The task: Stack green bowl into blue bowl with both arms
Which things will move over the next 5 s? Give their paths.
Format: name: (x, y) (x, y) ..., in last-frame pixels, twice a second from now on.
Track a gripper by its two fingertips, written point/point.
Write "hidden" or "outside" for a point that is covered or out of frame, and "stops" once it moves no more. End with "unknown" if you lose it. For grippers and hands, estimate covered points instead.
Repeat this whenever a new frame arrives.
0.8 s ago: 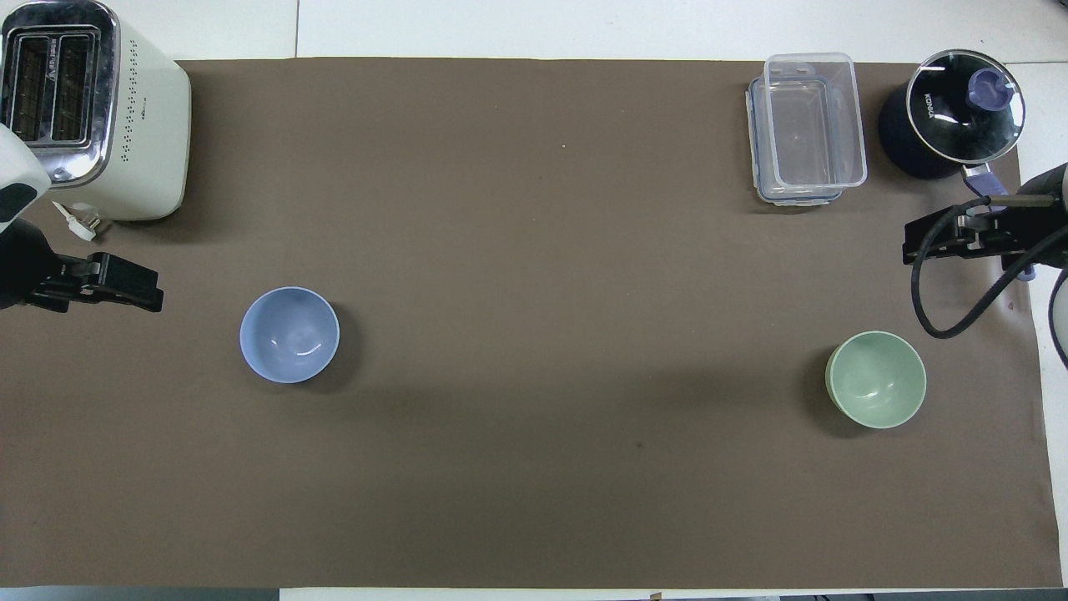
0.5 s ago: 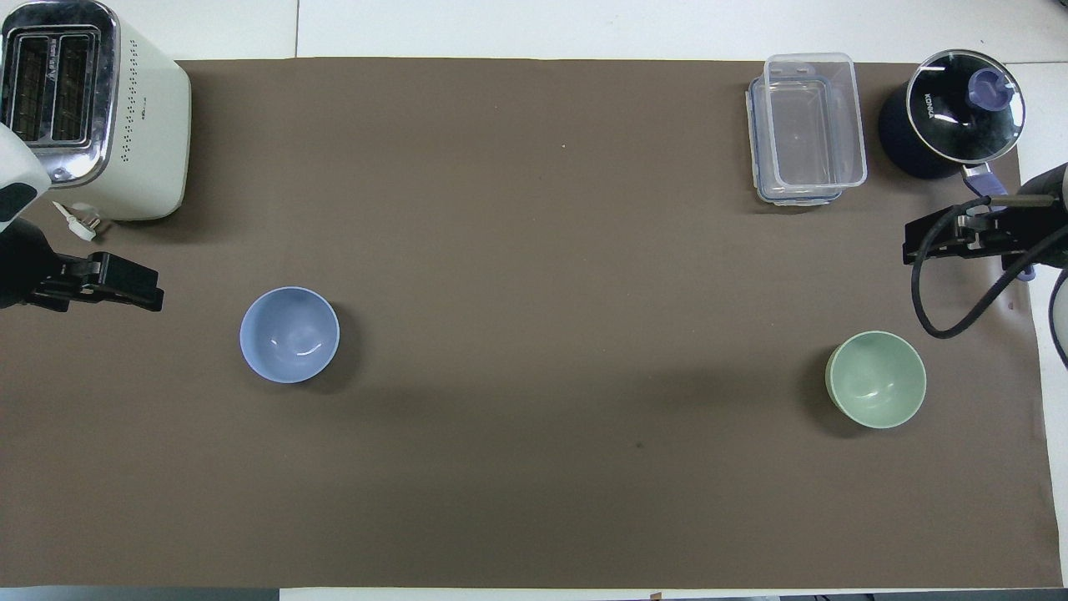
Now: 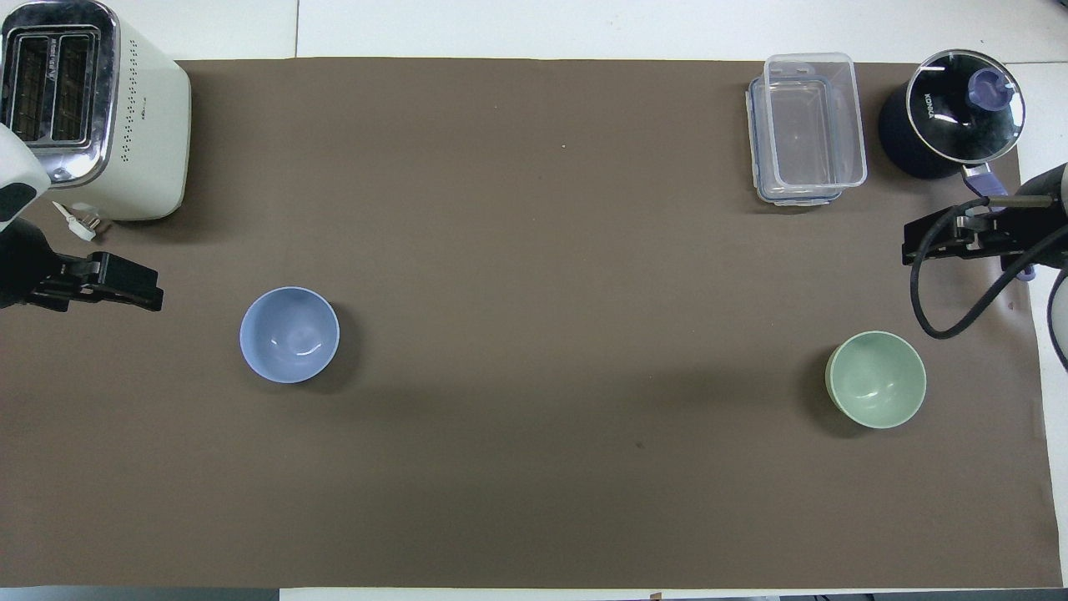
blue bowl: (289, 334) (289, 334) (289, 334) (293, 333) (341, 313) (454, 303) (544, 344) stops
green bowl: (876, 379) (876, 379) (876, 379) (876, 379) (876, 379) (873, 375) (868, 357) (797, 349) (653, 349) (561, 344) (548, 338)
robot's left gripper: (152, 298)/(62, 300) (198, 288)/(120, 290) (267, 318)/(208, 320) (269, 329)/(245, 328) (257, 311)/(255, 311) (427, 307)/(425, 307) (501, 347)/(498, 347) (514, 337)/(477, 343) (353, 259)/(282, 273) (174, 275)/(92, 281) (140, 286)/(51, 281)
robot's right gripper: (1004, 259)/(910, 254) (1009, 271)/(921, 268) (988, 329)/(912, 327) (961, 367)/(895, 367) (956, 365)/(895, 368) (926, 369)/(903, 370) (913, 355)/(911, 355) (844, 340)/(841, 340) (700, 339)/(698, 340) (608, 334)/(605, 335) (599, 328)/(596, 328)

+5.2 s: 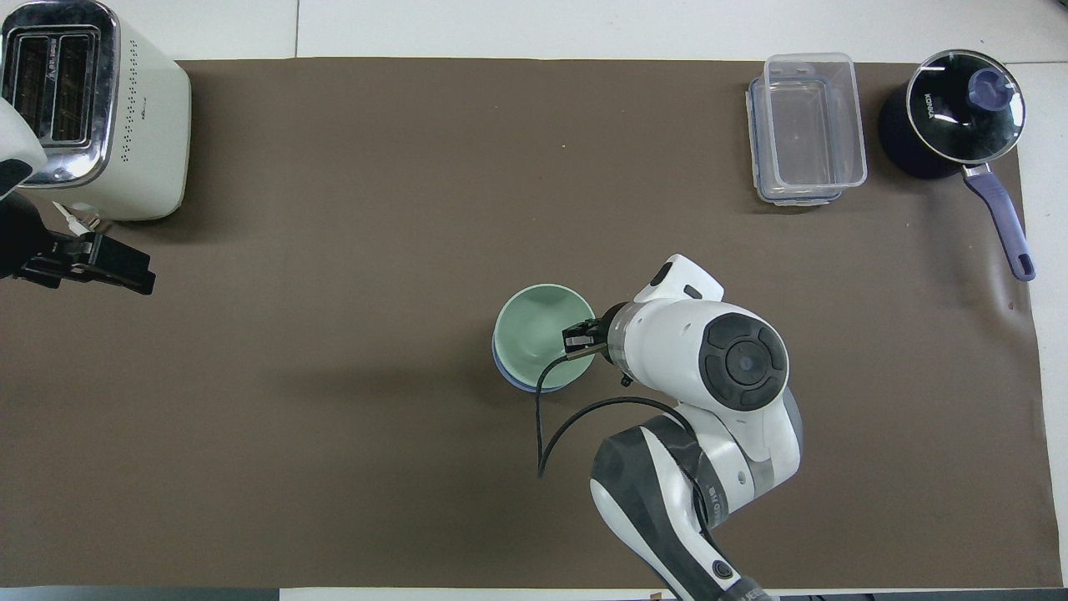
robot's right gripper: (594, 325)/(591, 326) (593, 327)/(591, 328) (589, 331)/(586, 331) (596, 329)/(578, 333) (684, 316)/(619, 323) (843, 292)/(774, 282) (929, 272)/(853, 256) (973, 248)/(887, 232) (1018, 269)/(930, 257) stops

